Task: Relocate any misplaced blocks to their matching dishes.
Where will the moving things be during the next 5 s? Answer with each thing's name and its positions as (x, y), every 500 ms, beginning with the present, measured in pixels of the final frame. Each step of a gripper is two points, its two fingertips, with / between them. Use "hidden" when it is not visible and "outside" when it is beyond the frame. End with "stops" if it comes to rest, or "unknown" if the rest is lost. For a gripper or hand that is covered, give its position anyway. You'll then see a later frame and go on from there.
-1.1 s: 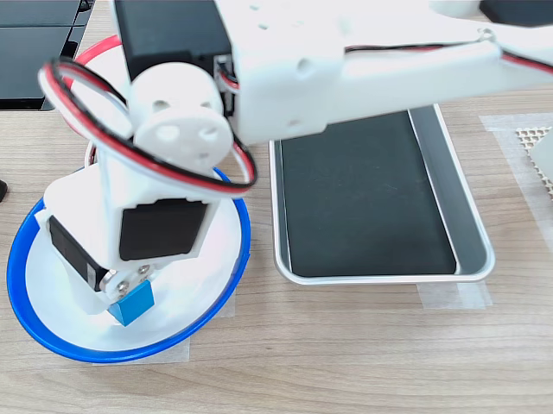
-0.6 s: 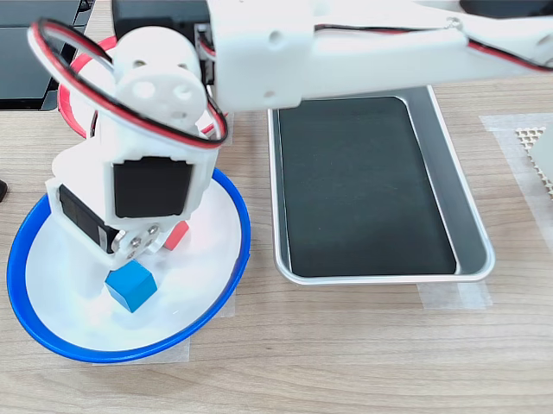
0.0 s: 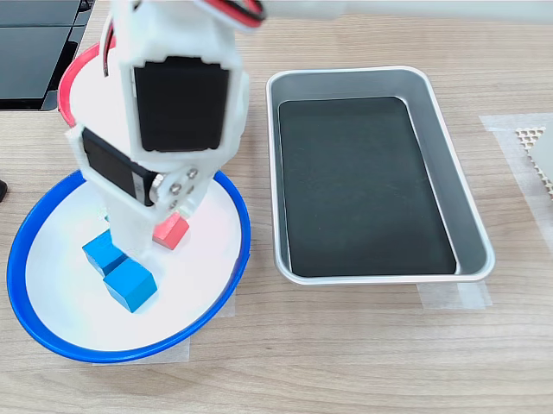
red block: (169, 228) (169, 228) (169, 228) (170, 227) (171, 225) (154, 182) (142, 97) (162, 63) (162, 82) (162, 102) (162, 102)
gripper: (158, 227)/(182, 209) (172, 210)/(191, 191) (174, 208)/(192, 190) (174, 219)/(191, 201) (169, 225)/(171, 222) (156, 206)/(156, 205) (117, 90)/(118, 90) (152, 56)/(152, 55) (161, 83)/(167, 79) (147, 71)/(161, 64) (174, 60)/(175, 60)

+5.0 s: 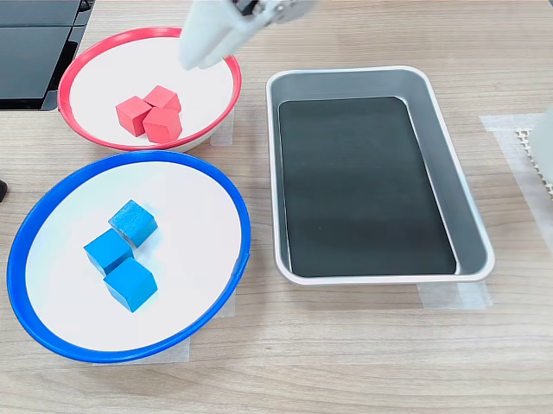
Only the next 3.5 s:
gripper: (174, 60)/(175, 60) (271, 46)/(271, 46) (354, 26)/(354, 26) (369, 91)/(369, 91) (364, 109)/(364, 109) stops

